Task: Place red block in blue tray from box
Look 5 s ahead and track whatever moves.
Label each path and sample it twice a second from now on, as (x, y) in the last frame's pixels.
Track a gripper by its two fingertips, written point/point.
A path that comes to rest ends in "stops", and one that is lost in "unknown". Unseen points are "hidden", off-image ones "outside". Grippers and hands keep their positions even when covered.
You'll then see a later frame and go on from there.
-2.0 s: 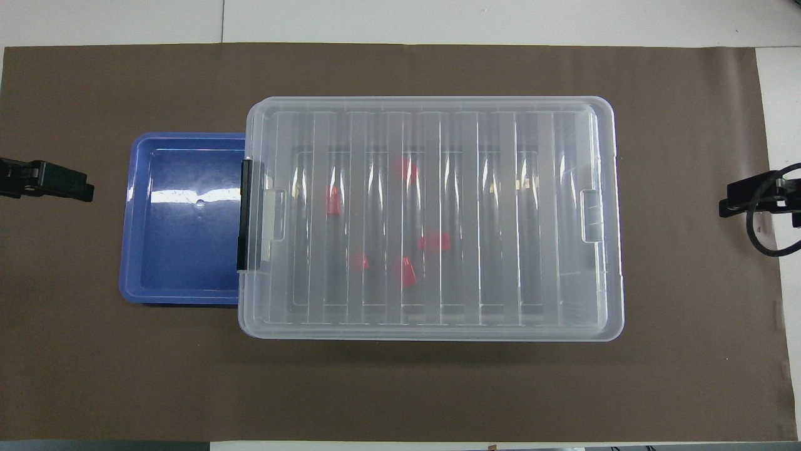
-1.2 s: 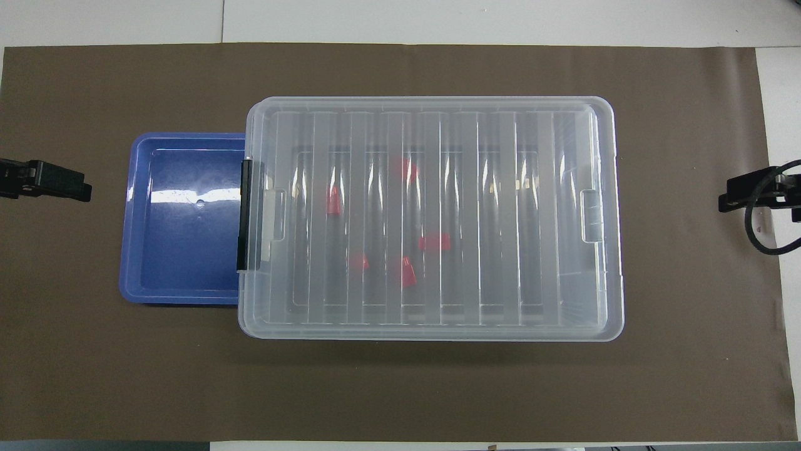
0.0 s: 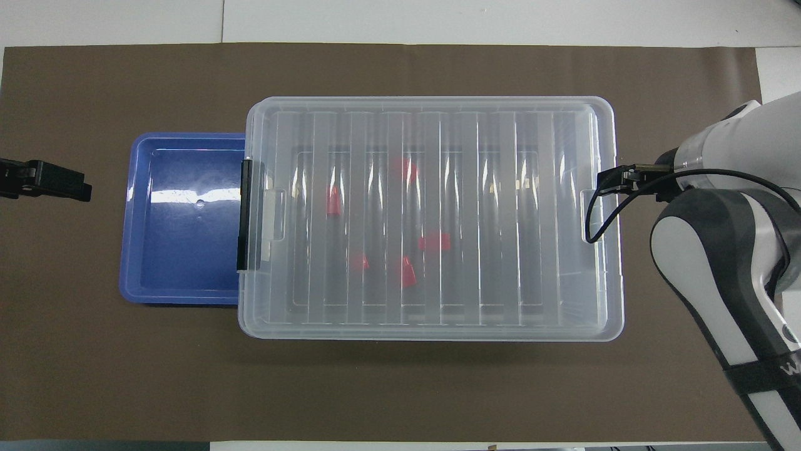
clear plastic lid: (432, 217) (433, 217) (454, 217) (477, 217) (511, 219) (530, 221) (540, 222) (550, 223) (561, 224) stops
robot's left gripper: (78, 191)/(10, 189) (78, 191)/(10, 189) (78, 191)/(10, 189) (78, 191)/(10, 189) (78, 191)/(10, 189) (84, 191)/(16, 189) (168, 184)/(100, 182) (275, 189)/(213, 189) (331, 183)/(277, 188) (348, 189)/(300, 193) (358, 202)/(314, 204)
robot's right gripper: (658, 193)/(605, 188) (650, 203)/(599, 199) (672, 205)/(621, 203) (696, 204)/(645, 206) (732, 206)/(681, 211) (750, 205)/(698, 213) (760, 203)/(708, 216) (772, 205)/(720, 218) (785, 204)/(732, 219) (790, 205)/(737, 220) (795, 191)/(739, 207)

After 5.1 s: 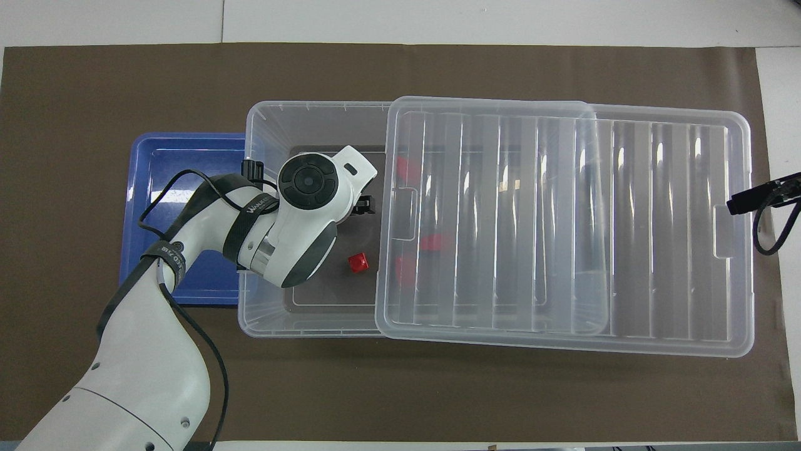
clear plastic lid: (566, 224) (566, 224) (566, 224) (566, 224) (566, 224) (566, 224) (566, 224) (565, 224) (558, 224) (534, 223) (506, 222)
red block: hidden hidden hidden hidden (235, 192) (192, 191) stops
robot's left gripper: (357, 204)/(313, 206) (347, 204)/(319, 206) (337, 190)/(320, 192) (310, 196)/(291, 200) (245, 197)/(225, 200) (191, 195)/(173, 197) (194, 199)/(177, 200) (198, 199)/(182, 200) (201, 197)/(156, 199) (159, 195)/(105, 198) (87, 188)/(25, 192)
robot's right gripper: (794, 191)/(736, 206) outside/(768, 213) outside/(761, 213) outside/(759, 228) outside/(760, 226) outside/(784, 213) (782, 214)/(781, 214) (762, 216)/(762, 216) (745, 212)/(745, 212) (721, 207)/(720, 207) (692, 203)/(692, 203)

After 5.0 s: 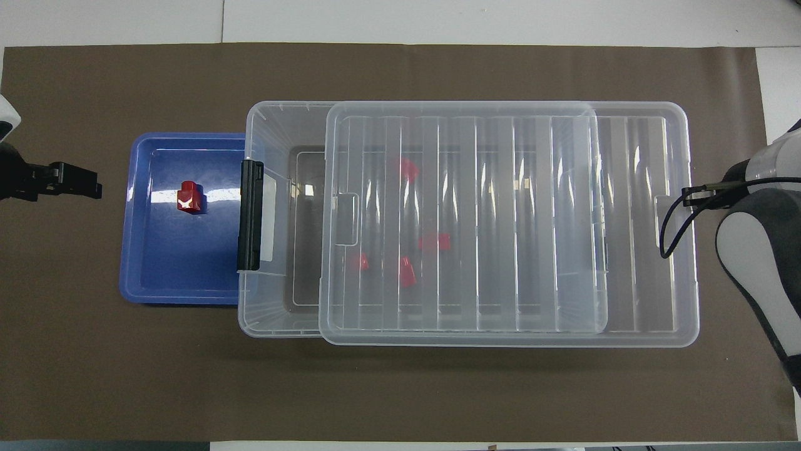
clear plastic lid: (508, 222) (486, 220) (467, 220) (451, 220) (443, 220) (441, 219) (439, 217) (434, 217) stops
robot's left gripper: (92, 189)/(31, 192) (73, 189)/(7, 191) (82, 198)/(17, 200) (81, 193)/(17, 196) (80, 194)/(16, 197) (81, 194)/(16, 197) (80, 194)/(16, 196) (77, 195)/(11, 197) stops
robot's right gripper: (695, 203)/(694, 203) (672, 202)/(672, 202) (653, 201)/(652, 201) (636, 201)/(635, 201) (629, 201)/(629, 201) (627, 201)/(626, 201) (626, 201)/(626, 201) (622, 202)/(621, 201) (638, 202)/(637, 202) (718, 212)/(679, 206) (784, 205)/(716, 193)

